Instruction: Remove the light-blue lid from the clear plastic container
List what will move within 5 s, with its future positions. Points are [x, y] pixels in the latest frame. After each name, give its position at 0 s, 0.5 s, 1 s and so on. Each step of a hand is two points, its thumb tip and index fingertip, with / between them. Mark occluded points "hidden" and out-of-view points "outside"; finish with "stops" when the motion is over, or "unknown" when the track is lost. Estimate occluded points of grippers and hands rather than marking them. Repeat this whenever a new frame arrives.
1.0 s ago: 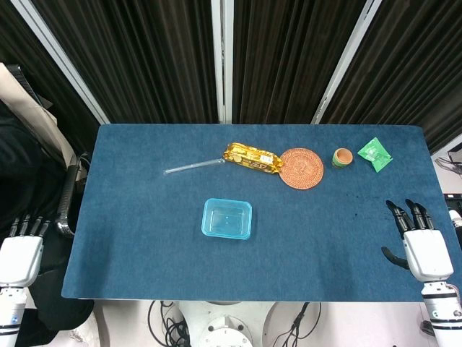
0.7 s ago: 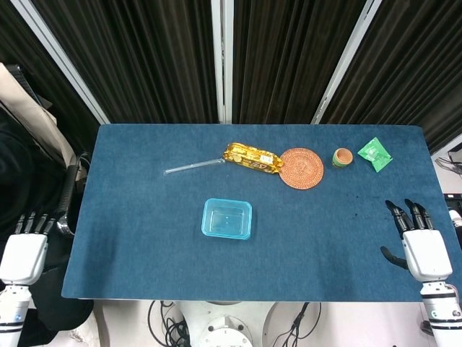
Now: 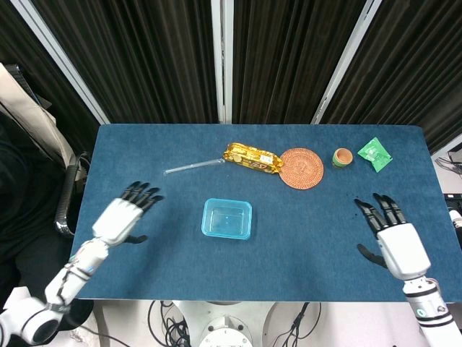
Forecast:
left robot hand: [147, 237]/[164, 197] [195, 237]/[223, 195] [206, 239]/[234, 198] [211, 238]/[234, 197] [219, 239]/[237, 198] [222, 240]/[238, 200] stops
right robot hand: [358, 244]/[354, 200] [339, 247]/[330, 204] [336, 247]/[326, 204] [326, 248]/[315, 206] [291, 244]/[273, 206] [265, 236]/[248, 202] [255, 242]/[237, 208] [254, 242]/[235, 210] [253, 241]/[235, 207] [253, 239]/[236, 205] [254, 237]/[241, 215]

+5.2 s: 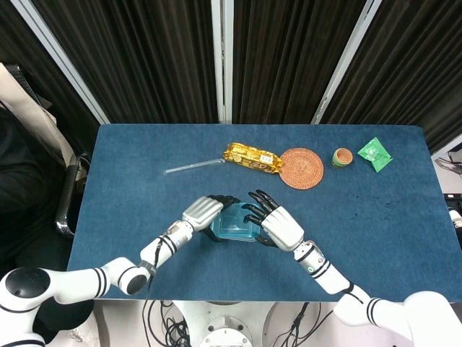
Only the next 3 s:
light-blue lid: [236, 220] [237, 218] [239, 215] [262, 203] [291, 202] [291, 211] [291, 212]
left robot hand: [222, 241]/[241, 201] [219, 240]/[239, 199] [216, 239]/[236, 196] [192, 227]/[205, 181] [157, 221]/[160, 172] [114, 230]/[109, 182] [59, 243]/[45, 199]
right robot hand: [255, 236]/[244, 221] [256, 233]/[254, 229] [257, 230]/[256, 227] [281, 222]/[280, 217] [308, 223]/[303, 203] [331, 236]/[328, 193] [378, 240]/[390, 194]

